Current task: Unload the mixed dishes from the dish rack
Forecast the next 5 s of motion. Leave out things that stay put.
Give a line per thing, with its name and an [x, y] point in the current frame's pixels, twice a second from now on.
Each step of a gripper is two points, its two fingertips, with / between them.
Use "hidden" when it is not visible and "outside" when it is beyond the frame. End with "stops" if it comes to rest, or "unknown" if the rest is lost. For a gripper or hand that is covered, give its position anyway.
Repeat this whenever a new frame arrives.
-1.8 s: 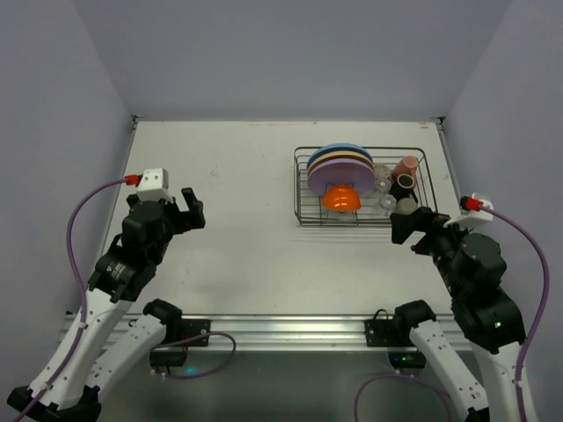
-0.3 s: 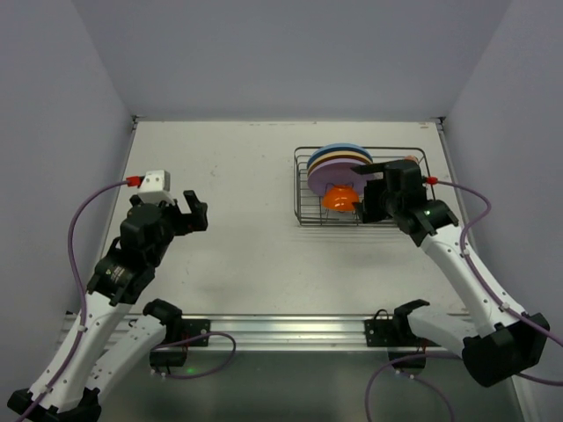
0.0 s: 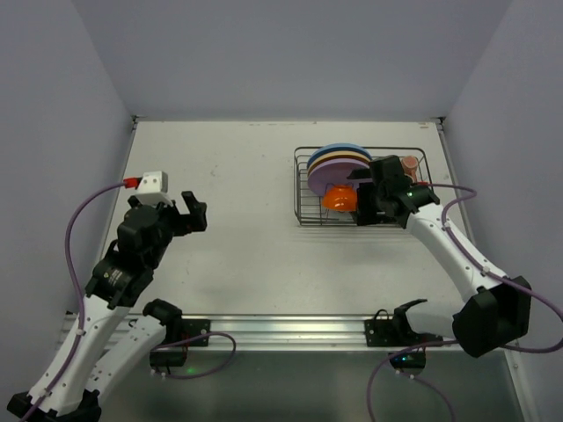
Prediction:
robot's right gripper: [351, 179]/[352, 211] [347, 182]/[350, 212] [346, 182]/[349, 212] [345, 180]/[347, 209] [345, 178]/[346, 207] [348, 182]/[349, 211] [345, 186]/[347, 215] [344, 182]/[347, 210] [342, 182]/[344, 205] [342, 189]/[342, 202] [343, 187]/[343, 201]

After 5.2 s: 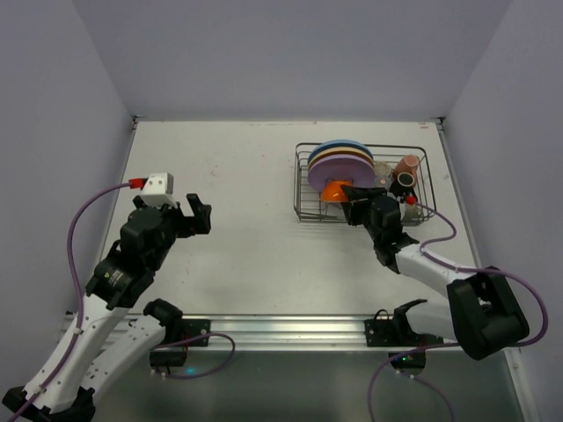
orange bowl with white inside: [339, 193] [339, 189] [339, 187] [339, 186] [339, 186] [338, 186] [341, 187] [346, 187] [318, 202] [301, 256] [294, 264]
robot's left gripper: [176, 206]/[209, 206] [176, 207]/[210, 206] [177, 207]/[211, 206] [178, 207]/[212, 207] [178, 207]/[211, 207] [178, 207]/[212, 207] [177, 207]/[211, 207] [178, 207]/[211, 207] [206, 164]/[238, 170] [262, 205]/[285, 217] [270, 252]/[284, 261]
robot's right gripper: [343, 186]/[342, 200] [343, 184]/[342, 195] [340, 184]/[339, 190] [341, 183]/[340, 188] [339, 181]/[339, 185] [337, 182]/[337, 184] [340, 178]/[340, 180] [342, 180]/[342, 181] [313, 206]/[315, 205] [299, 297]/[299, 294] [292, 289]/[292, 287]

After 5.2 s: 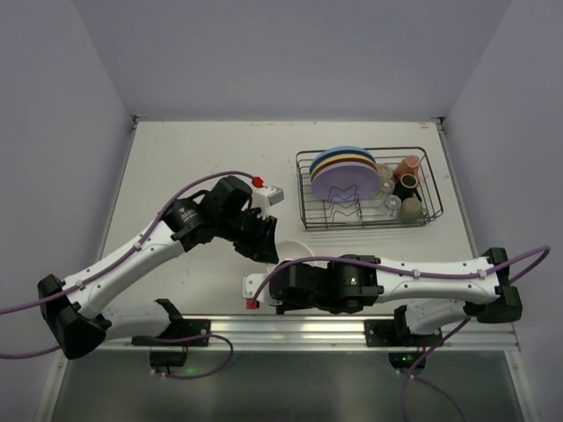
orange bowl with white inside: [291, 263] [288, 260] [261, 215] [215, 158] [200, 155] [191, 156] stops
robot's left gripper: [269, 257]/[278, 261] [273, 254]/[274, 255] [243, 212]/[244, 212] [200, 166]/[201, 165] [177, 162]/[178, 161] [174, 168]/[185, 159] [155, 155]/[178, 138] [169, 186]/[201, 177] [174, 209]/[206, 205] [179, 210]/[211, 206] [182, 210]/[214, 207]
robot's right gripper: [291, 287]/[291, 285] [286, 288]/[285, 280] [291, 278]/[299, 240] [317, 219]/[353, 199] [337, 224]/[371, 207] [338, 212]/[374, 202] [338, 177]/[371, 181] [352, 151]/[364, 177] [349, 165]/[353, 181] [348, 163]/[350, 174] [349, 162]/[350, 170]

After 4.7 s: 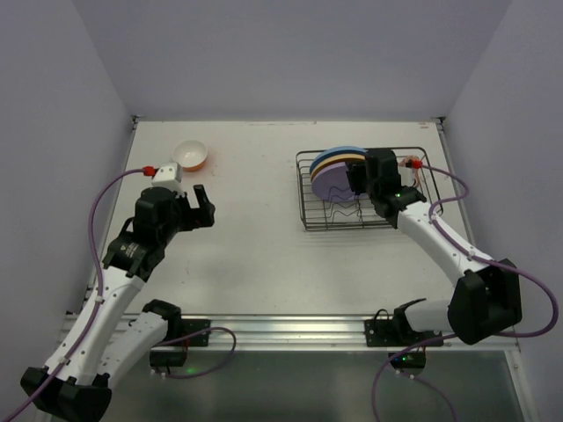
purple plate: [346, 181] [346, 181] [346, 181] [347, 180] [348, 176] [349, 167] [349, 159] [350, 151] [296, 194] [286, 196] [278, 197]
robot's left gripper: [181, 210]/[213, 207] [183, 210]/[215, 207] [184, 209]/[216, 207] [184, 209]/[216, 207] [183, 209]/[215, 207] [183, 208]/[214, 206] [181, 208]/[213, 206] [182, 172]/[215, 171] [237, 143]/[262, 147] [245, 180]/[265, 184] [255, 181]/[256, 182]
robot's right gripper: [349, 162]/[349, 171] [349, 161]/[349, 167] [348, 162]/[348, 163] [351, 161]/[351, 162] [354, 157]/[354, 158] [358, 148]/[358, 150] [356, 148]/[356, 150] [338, 164]/[340, 164] [293, 239]/[294, 237] [288, 234]/[288, 232] [281, 234]/[282, 227]

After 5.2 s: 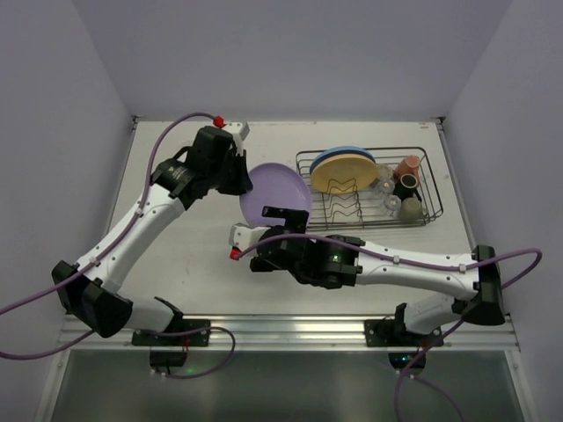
purple plate: [275, 198] [244, 183] [247, 179] stops
robot's left gripper: [250, 186]/[250, 186] [215, 189]/[215, 189] [225, 183]/[225, 182] [227, 190]/[229, 188] [217, 198]/[232, 179] [197, 192]/[221, 174] [175, 201]/[207, 196] [178, 205]/[211, 202] stops
robot's right gripper: [278, 243]/[286, 208] [316, 205]/[352, 177] [360, 204]/[393, 188] [349, 216]/[381, 198] [335, 197]/[372, 191] [334, 154]/[359, 170] [353, 153]/[356, 176] [349, 153]/[349, 166] [349, 155]/[349, 160] [348, 154]/[348, 157] [351, 154]/[351, 155]

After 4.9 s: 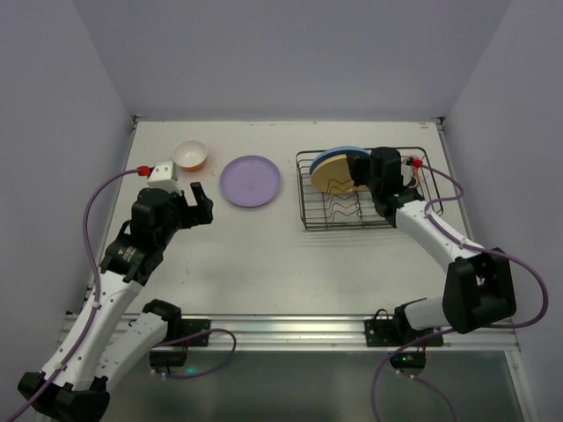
yellow plate: [345, 173] [351, 162] [355, 154] [362, 147] [298, 198] [291, 206] [285, 209] [271, 204] [240, 177] [245, 167] [243, 166]
robot's left gripper: [178, 205]/[211, 202] [178, 205]/[210, 202] [177, 205]/[210, 202] [177, 203]/[209, 199] [210, 128]/[241, 129] [240, 181]/[266, 186] [251, 203]/[257, 204] [253, 197]/[254, 197] [212, 177]/[212, 177] [221, 171]/[221, 170] [218, 170]/[220, 168]
robot's right gripper: [349, 155]/[349, 156] [357, 143]/[357, 144] [359, 136]/[359, 136] [352, 142]/[352, 143] [300, 233]/[300, 232] [286, 259]/[286, 258] [282, 250]/[283, 250] [278, 259]/[283, 235] [306, 226]/[335, 196] [336, 221]/[367, 199] [333, 227]/[364, 203]

